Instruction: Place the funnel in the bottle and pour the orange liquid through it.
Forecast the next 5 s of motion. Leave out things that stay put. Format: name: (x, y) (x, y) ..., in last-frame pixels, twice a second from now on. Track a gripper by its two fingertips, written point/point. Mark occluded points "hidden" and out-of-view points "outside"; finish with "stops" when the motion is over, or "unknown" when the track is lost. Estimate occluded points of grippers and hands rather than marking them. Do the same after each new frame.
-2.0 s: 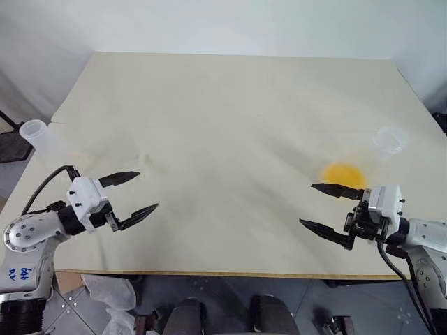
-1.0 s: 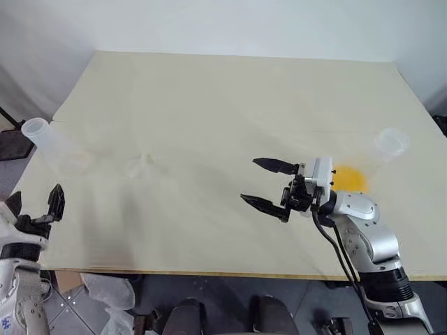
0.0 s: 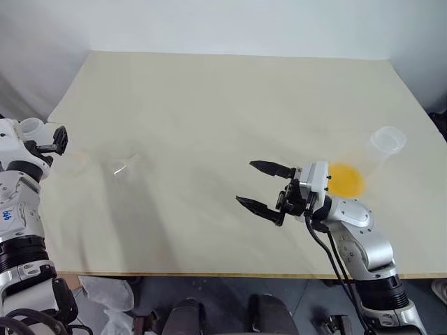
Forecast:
small frosted plastic flask: (57, 149) (64, 130) (142, 147) (220, 164) (251, 171) stops
clear funnel: (134, 166) (134, 166) (134, 166) (134, 166) (134, 166) (134, 166) (134, 166) (134, 166) (134, 166) (132, 166) (182, 147)
left gripper: (17, 126)/(64, 126) (33, 112)/(66, 108) (126, 126)/(150, 136) (220, 140)/(234, 163) (225, 152)/(239, 180) (150, 166)/(173, 187) (76, 179)/(108, 193) (103, 172)/(133, 180) (124, 161)/(150, 165) (130, 162)/(135, 162) (181, 146)/(185, 148)
right gripper: (249, 163)/(235, 196) (253, 167)/(237, 199) (277, 171)/(256, 201) (301, 174)/(275, 203) (300, 174)/(275, 204) (276, 171)/(258, 205) (252, 168)/(241, 206) (251, 171)/(242, 208) (257, 173)/(244, 209) (258, 172)/(245, 207) (282, 170)/(261, 200)

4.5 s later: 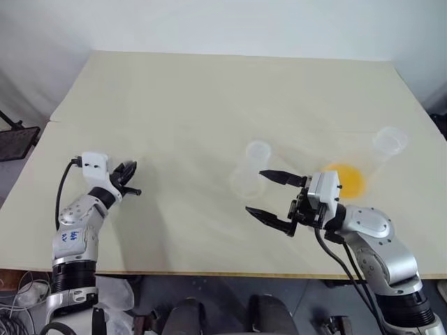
clear funnel: (132, 166) (182, 147) (231, 127) (248, 133) (255, 141) (260, 146) stops
left gripper: (130, 162)/(135, 162) (181, 146)/(185, 148) (231, 130)/(234, 135) (246, 124)/(246, 138) (252, 114)/(249, 143) (229, 117)/(228, 152) (207, 141)/(210, 174) (208, 149)/(214, 181) (207, 146)/(217, 179) stops
right gripper: (258, 172)/(245, 207) (282, 170)/(261, 200) (305, 169)/(278, 194) (312, 169)/(281, 191) (313, 167)/(281, 190) (340, 168)/(303, 188) (384, 168)/(345, 181) (409, 159)/(373, 162) (398, 149)/(362, 149) (388, 143)/(356, 144) (380, 140)/(351, 141)

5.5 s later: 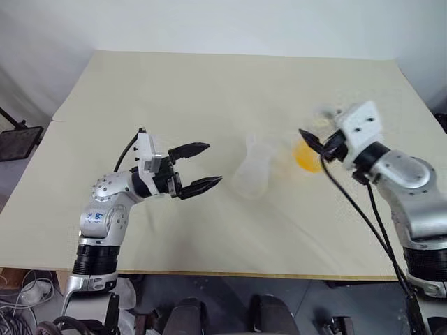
large clear conical flask: (314, 136) (316, 115) (312, 98) (312, 91) (310, 87) (305, 86) (303, 85) (304, 83) (305, 80) (307, 77) (307, 76)
orange liquid: (312, 154) (316, 121) (309, 115) (310, 107) (307, 100) (302, 100) (300, 99) (299, 96) (299, 95) (297, 97) (279, 123)
right gripper: (326, 123)/(299, 129) (309, 87)/(291, 117) (288, 88)/(282, 126) (282, 88)/(281, 126) (280, 86)/(280, 126) (274, 90)/(277, 129) (271, 92)/(275, 130) (271, 90)/(276, 128) stops

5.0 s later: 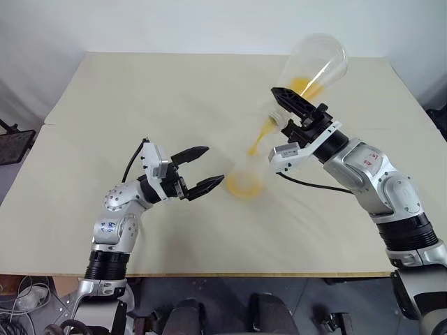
large clear conical flask: (307, 76) (307, 75) (309, 71) (311, 66) (313, 61) (315, 57) (307, 75) (340, 122) (372, 161) (377, 163) (382, 166)
orange liquid: (279, 123) (245, 183) (245, 184) (245, 184) (245, 184) (245, 184) (245, 184) (245, 184) (245, 184) (248, 184) (252, 185)
left gripper: (210, 148)/(225, 176) (210, 147)/(226, 175) (217, 144)/(231, 174) (217, 143)/(232, 173) (218, 142)/(233, 172) (219, 141)/(234, 171) (218, 140)/(233, 170) (217, 142)/(232, 172) (217, 142)/(232, 172) (203, 153)/(216, 184) (189, 164)/(200, 195)
right gripper: (271, 89)/(278, 126) (270, 89)/(278, 126) (271, 87)/(279, 124) (271, 84)/(280, 121) (272, 81)/(281, 119) (272, 78)/(281, 117) (272, 85)/(277, 125) (366, 98)/(330, 103) (403, 138)/(372, 140) (369, 147)/(344, 161) (335, 156)/(316, 183)

